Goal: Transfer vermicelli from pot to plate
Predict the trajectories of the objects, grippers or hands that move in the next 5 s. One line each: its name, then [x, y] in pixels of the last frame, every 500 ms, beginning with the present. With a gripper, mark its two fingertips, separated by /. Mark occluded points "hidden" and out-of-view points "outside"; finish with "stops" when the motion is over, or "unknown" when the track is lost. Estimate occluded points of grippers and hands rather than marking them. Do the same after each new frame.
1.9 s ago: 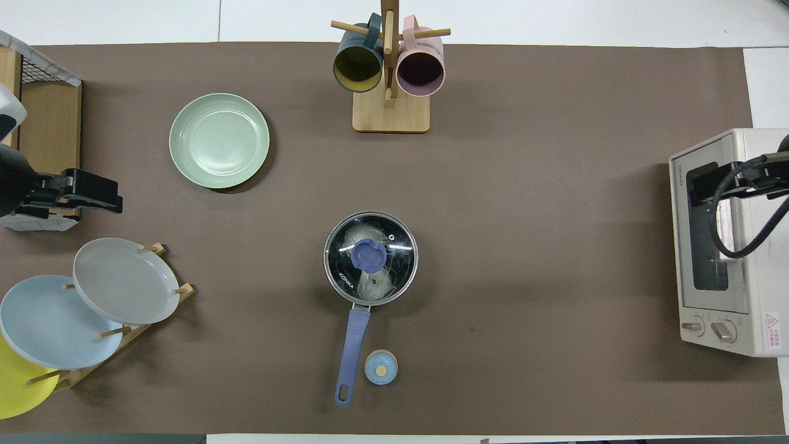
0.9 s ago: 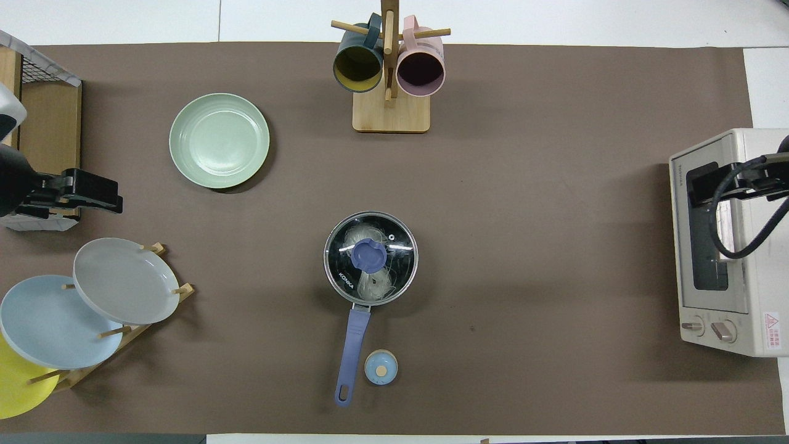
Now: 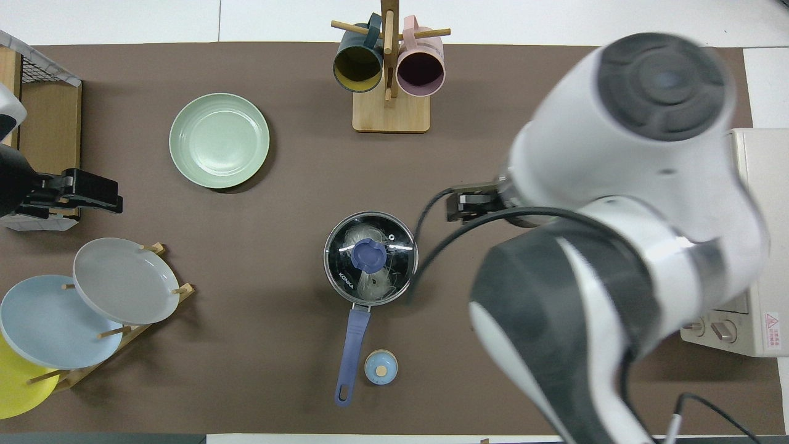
glass lid with blue knob: [371, 258] [371, 258] [371, 258] [371, 258] hidden hidden hidden [445, 205] [535, 189] [559, 212] [570, 226]
robot's left gripper: [113, 202]/[43, 208] [113, 202]/[43, 208] [113, 202]/[43, 208] [113, 202]/[43, 208] [113, 202]/[43, 208] [113, 202]/[43, 208] [113, 202]/[43, 208] [113, 202]/[43, 208] [115, 204]/[45, 209] [236, 232]/[172, 232] [365, 272]/[311, 273]
robot's right gripper: [533, 213]/[469, 217] [419, 224]/[364, 225] [397, 242]/[345, 247] [393, 252]/[343, 258] [392, 252]/[347, 259] [387, 253]/[353, 258] [394, 245]/[359, 250] [466, 196]/[430, 204] [578, 174]/[545, 185] [597, 208]/[568, 218] [595, 215]/[559, 228]

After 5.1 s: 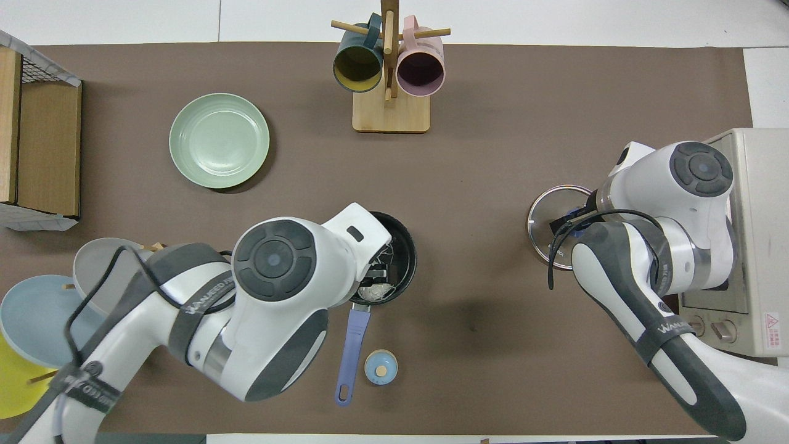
white vermicelli bundle: [370, 261] [370, 261] hidden hidden [369, 255] [340, 238] [240, 175] [215, 152] [223, 142] stops
robot's left gripper: [378, 273]/[326, 274] [392, 262]/[346, 263] [397, 268]/[352, 266] [399, 269]/[358, 266] [377, 260]/[366, 259] [343, 242]/[331, 242] [233, 173]/[221, 175] [212, 146]/[201, 147] [224, 141]/[214, 141] [228, 142]/[211, 141] [200, 145]/[152, 142]
robot's right gripper: [600, 212]/[559, 227] [638, 195]/[590, 210] [714, 194]/[653, 206] [741, 202]/[676, 213] [744, 205]/[679, 213] stops

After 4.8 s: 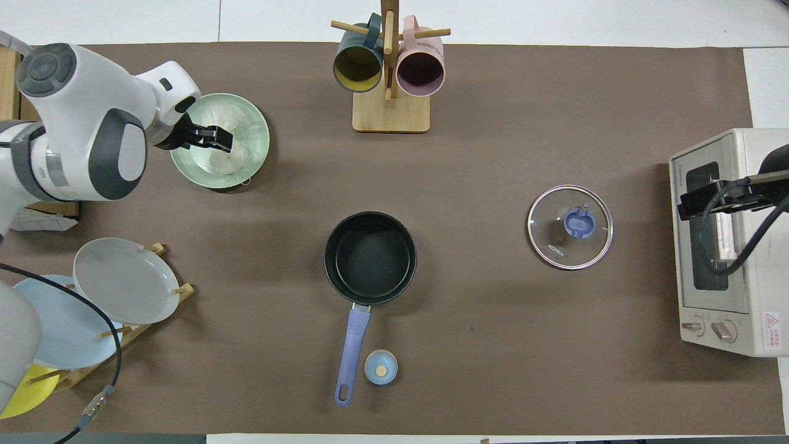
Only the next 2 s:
robot's left gripper: [225, 145]/[189, 142] [168, 149]/[112, 149] [127, 196]/[60, 195] [124, 214]/[57, 214] [111, 210]/[40, 210]

